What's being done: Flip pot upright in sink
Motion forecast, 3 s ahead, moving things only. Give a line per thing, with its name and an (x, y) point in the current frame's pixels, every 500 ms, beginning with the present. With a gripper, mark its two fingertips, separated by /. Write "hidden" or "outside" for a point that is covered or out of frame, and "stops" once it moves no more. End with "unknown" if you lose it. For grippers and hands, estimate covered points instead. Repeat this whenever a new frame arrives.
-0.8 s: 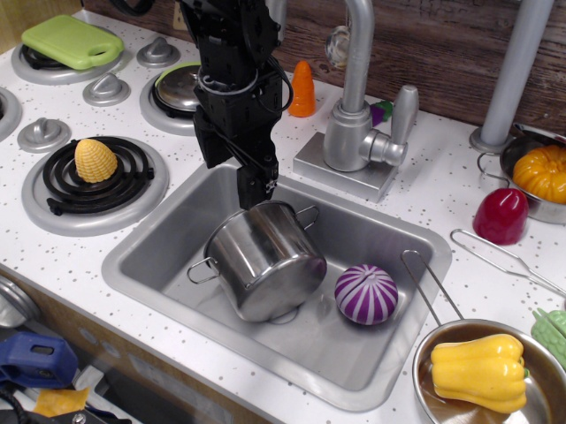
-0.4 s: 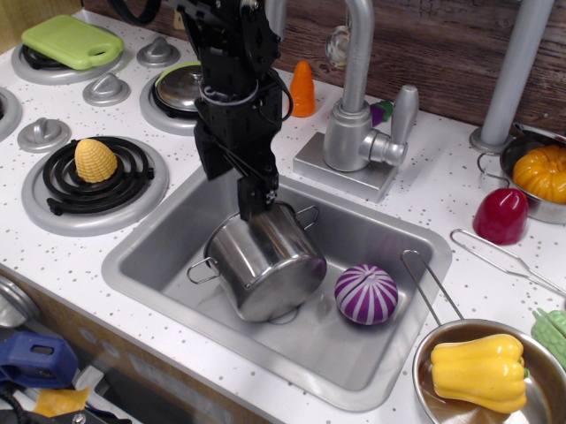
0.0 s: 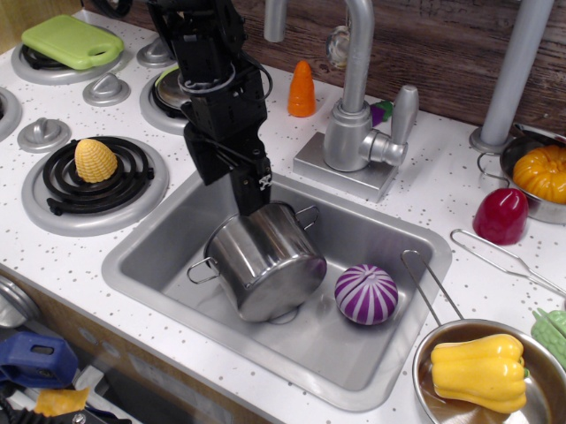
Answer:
steel two-handled pot: (264, 261) (264, 261) (264, 261) (264, 261) (262, 261) (257, 255) (242, 230)
black robot gripper: (250, 214)/(209, 184) (262, 217)/(222, 199) (274, 221)/(235, 214) (286, 225)/(248, 228) (288, 231)/(264, 237) (288, 237)/(278, 241) (288, 237)/(278, 233)

